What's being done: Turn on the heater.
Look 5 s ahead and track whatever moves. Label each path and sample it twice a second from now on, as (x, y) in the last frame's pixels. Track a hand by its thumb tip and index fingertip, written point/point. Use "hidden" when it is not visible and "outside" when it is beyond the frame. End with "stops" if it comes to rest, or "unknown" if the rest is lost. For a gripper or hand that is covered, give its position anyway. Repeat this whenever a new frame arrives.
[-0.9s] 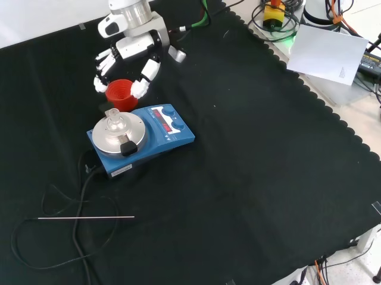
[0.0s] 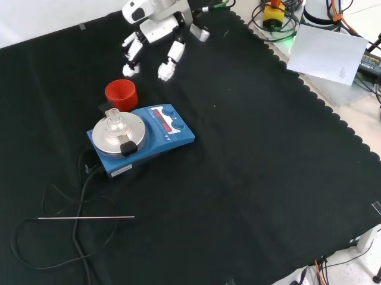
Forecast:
white five-fingered robot hand: (163, 77)/(127, 73) (177, 73)/(146, 74) (190, 78)/(161, 84) (194, 85)/(166, 95) (199, 92)/(172, 105) (201, 98)/(174, 113) (201, 101)/(175, 116) (202, 103)/(176, 118) (202, 105)/(177, 119) (202, 106)/(175, 120) (201, 107)/(174, 120)

